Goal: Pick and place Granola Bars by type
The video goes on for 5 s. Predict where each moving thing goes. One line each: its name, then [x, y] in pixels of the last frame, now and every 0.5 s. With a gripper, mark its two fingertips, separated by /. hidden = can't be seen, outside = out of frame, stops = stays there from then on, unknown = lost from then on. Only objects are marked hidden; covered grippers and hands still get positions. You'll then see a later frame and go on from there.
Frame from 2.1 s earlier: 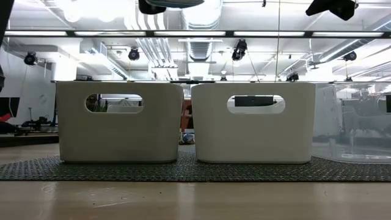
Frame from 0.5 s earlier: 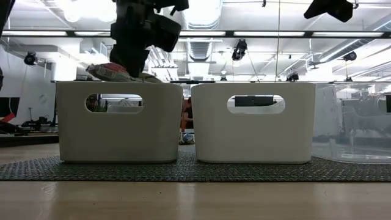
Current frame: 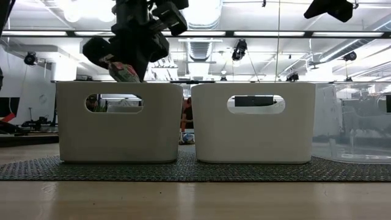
pink and green granola bar: [125, 76] [117, 95] [112, 106] hidden hidden hidden hidden hidden hidden hidden hidden
robot's left gripper: [134, 81]/[134, 81] [120, 88]/[120, 88] [110, 104]/[110, 104] [105, 106]/[118, 103] [111, 98]/[122, 94] [140, 88]/[140, 88] [179, 55]/[179, 55] [182, 25]/[182, 25] [162, 12]/[162, 12] [160, 21]/[160, 21] [158, 25]/[158, 25]
robot's right gripper: [305, 17]/[305, 17] [305, 18]/[305, 18] [305, 18]/[305, 18] [305, 17]/[305, 17] [305, 17]/[305, 17] [305, 17]/[305, 17] [305, 17]/[305, 17] [304, 18]/[304, 18] [286, 24]/[286, 24] [270, 30]/[270, 30] [254, 37]/[254, 37]

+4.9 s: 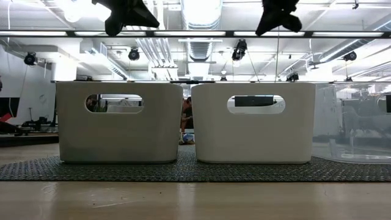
robot's right gripper: [256, 35]/[256, 35] [251, 40]/[253, 41] [239, 56]/[247, 62] [219, 85]/[232, 91] [210, 111]/[223, 116] [209, 121]/[222, 126] [206, 128]/[219, 132] [209, 121]/[221, 125] [238, 117]/[250, 118] [255, 122]/[269, 123] [264, 131]/[278, 132]

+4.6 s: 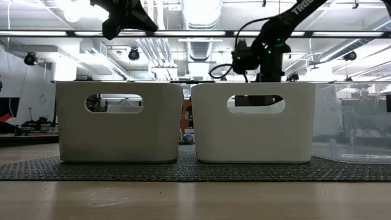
orange-brown granola bar: hidden hidden hidden hidden hidden hidden hidden hidden hidden [279, 82] [301, 62]
robot's right gripper: [259, 125]/[273, 126] [264, 133]/[278, 134] [263, 135]/[278, 137] [254, 128]/[268, 131] [251, 125]/[265, 128] [263, 134]/[278, 136] [265, 143]/[280, 145] [269, 143]/[273, 143] [270, 131]/[271, 131] [272, 84]/[273, 85] [285, 46]/[285, 47]

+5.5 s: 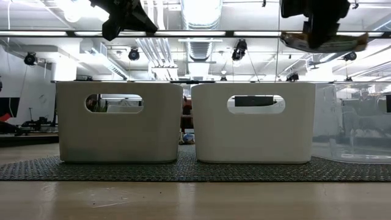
orange-brown granola bar: [324, 42] [327, 68] [330, 94] [335, 121] [339, 139] stops
robot's left gripper: [156, 30]/[156, 30] [156, 30]/[156, 30] [156, 31]/[156, 31] [155, 31]/[155, 31] [155, 31]/[155, 31] [155, 31]/[155, 31] [155, 31]/[155, 31] [155, 31]/[155, 31] [156, 31]/[156, 31] [150, 14]/[150, 14] [141, 11]/[141, 11]
robot's right gripper: [312, 51]/[311, 52] [324, 63]/[323, 65] [327, 111]/[325, 111] [332, 119]/[328, 120] [329, 110]/[321, 114] [303, 59]/[300, 63] [290, 44]/[290, 45] [274, 42]/[274, 42] [264, 49]/[269, 54] [252, 80]/[262, 85] [235, 103]/[245, 106]

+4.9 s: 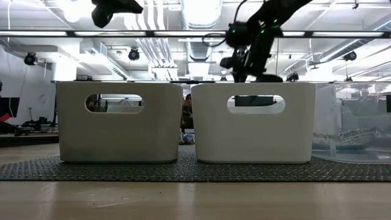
reddish-pink granola bar: hidden hidden hidden hidden hidden hidden hidden [248, 84] [231, 41] [203, 18] [171, 15]
robot's right gripper: [236, 99]/[247, 102] [239, 119]/[249, 120] [240, 126]/[253, 128] [241, 136]/[255, 137] [240, 140]/[253, 141] [245, 140]/[249, 140] [255, 129]/[256, 130] [250, 83]/[251, 84] [229, 37]/[230, 39] [218, 22]/[218, 24] [176, 11]/[177, 14]

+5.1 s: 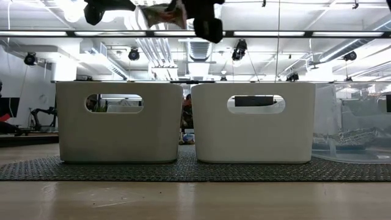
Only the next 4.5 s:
reddish-pink granola bar: [164, 15] [149, 53] [132, 69] [146, 76] [154, 79] [153, 77] [152, 76] hidden hidden hidden
robot's right gripper: [170, 16]/[171, 19] [152, 54]/[154, 56] [132, 70]/[135, 73] [144, 74]/[147, 77] [154, 81]/[157, 83] [153, 79]/[155, 82] [150, 75]/[153, 77] [140, 64]/[151, 77] [137, 62]/[151, 78] [146, 59]/[147, 59]

